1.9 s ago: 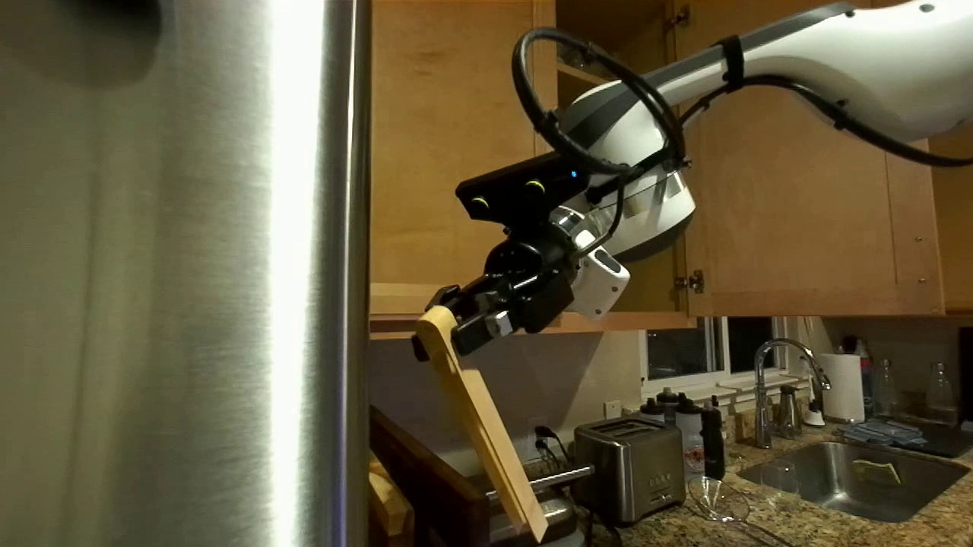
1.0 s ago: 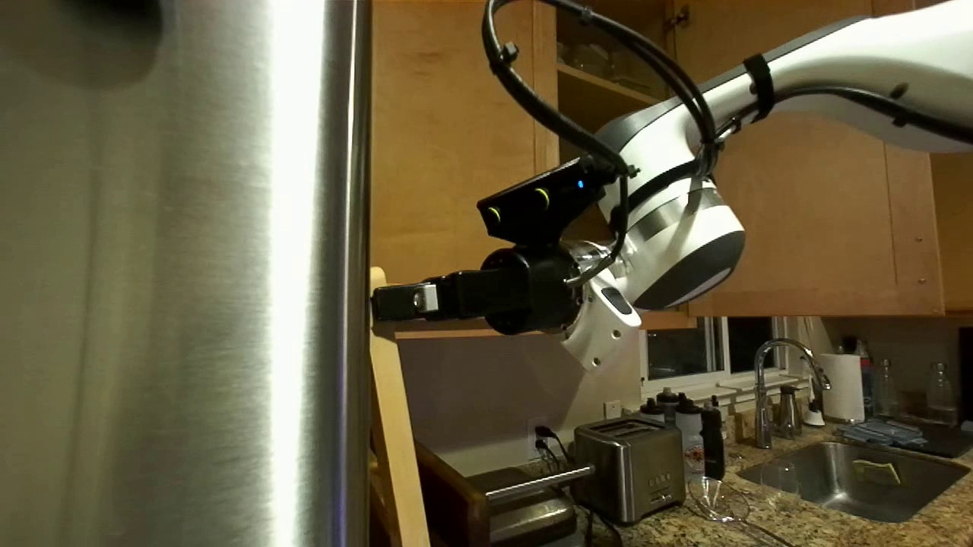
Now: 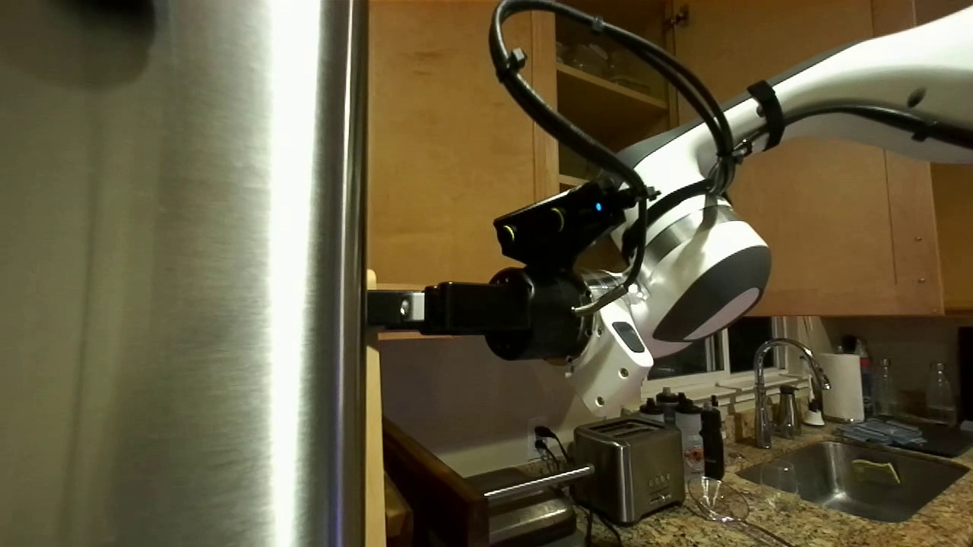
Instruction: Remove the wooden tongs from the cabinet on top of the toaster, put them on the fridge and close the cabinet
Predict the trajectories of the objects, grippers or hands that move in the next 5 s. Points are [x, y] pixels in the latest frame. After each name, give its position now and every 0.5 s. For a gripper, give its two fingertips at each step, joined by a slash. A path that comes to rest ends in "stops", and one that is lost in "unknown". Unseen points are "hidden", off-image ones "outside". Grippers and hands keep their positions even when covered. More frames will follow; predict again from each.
gripper: [343, 314]/[331, 316] [338, 318]/[328, 317] [328, 322]/[323, 319] [267, 351]/[263, 336] [296, 357]/[279, 333] [370, 324]/[349, 310] [433, 325]/[405, 317] [509, 341]/[458, 346] [649, 457]/[550, 428] [697, 453]/[593, 426] [702, 462]/[603, 431]

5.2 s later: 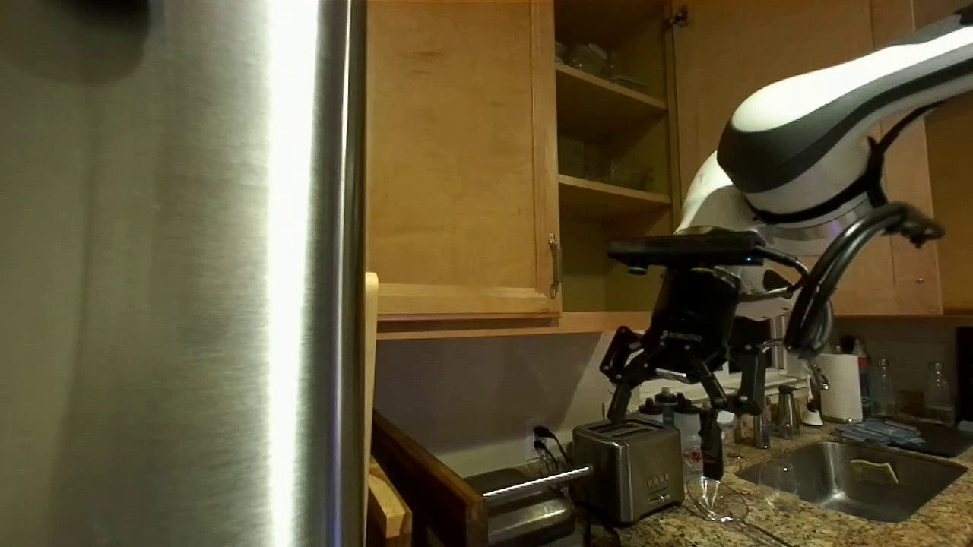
gripper: [702, 452]/[616, 423] [711, 420]/[640, 399] [732, 413]/[661, 401] [739, 407]/[672, 398] [738, 408]/[671, 400] [759, 387]/[709, 392] [761, 371]/[724, 379] [763, 371]/[727, 380] [819, 358]/[783, 375] [865, 360]/[832, 380] [866, 361]/[833, 381]

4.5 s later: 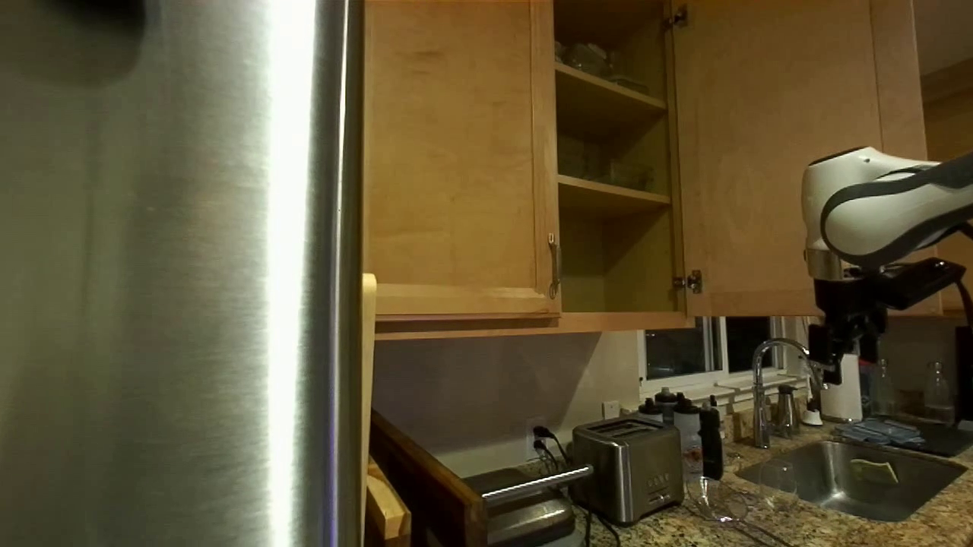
wooden cabinet door: [803, 155] [803, 155] [803, 155] [803, 155] [803, 155] [803, 155] [803, 155] [803, 155] [802, 155] [792, 153] [769, 151]
gripper: [866, 360]/[833, 381] [866, 361]/[833, 382] [900, 354]/[865, 378] [970, 336]/[929, 366] outside/[948, 348] [971, 302]/[924, 328] [940, 296]/[898, 321] [939, 296]/[903, 324] [940, 296]/[909, 330] [904, 294]/[881, 333] [857, 288]/[847, 329]

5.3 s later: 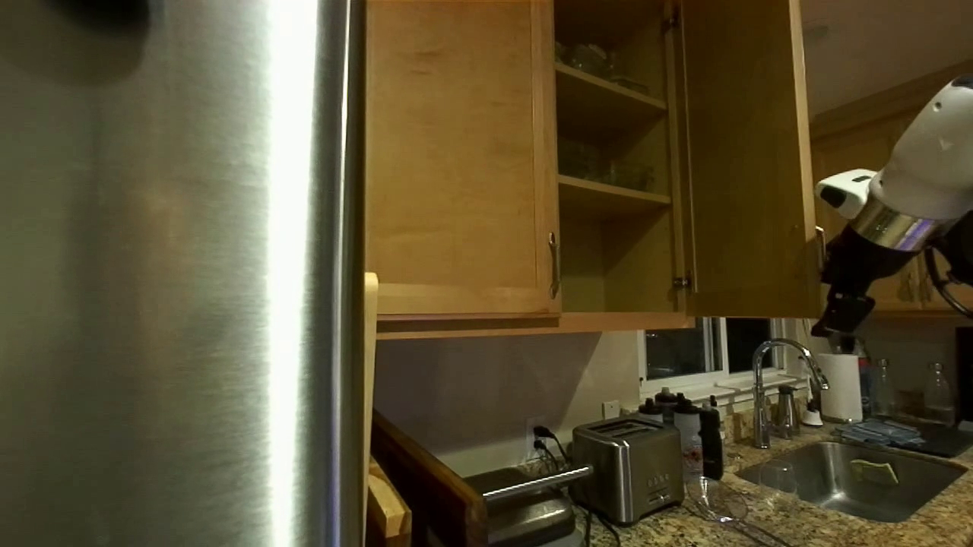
wooden cabinet door: [750, 150] [739, 150] [728, 149] [724, 149] [724, 149] [708, 149] [682, 149] [656, 150] [649, 151] [639, 152] [633, 153]
gripper: [818, 289]/[819, 331] [788, 308]/[811, 349] [820, 332]/[850, 369] [833, 352]/[862, 383] [828, 362]/[857, 392] [787, 376]/[812, 404] [725, 356]/[753, 385] [674, 338]/[707, 364] [652, 314]/[680, 344] [621, 287]/[642, 323] [602, 289]/[624, 326]

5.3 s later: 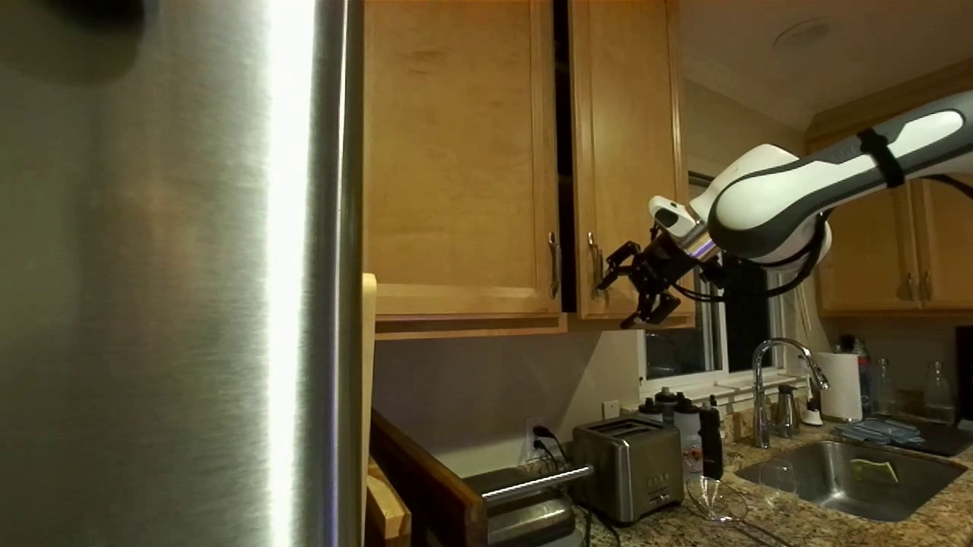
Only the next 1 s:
gripper: [601, 290]/[623, 326] [625, 297]/[649, 332] [665, 360]/[702, 387]

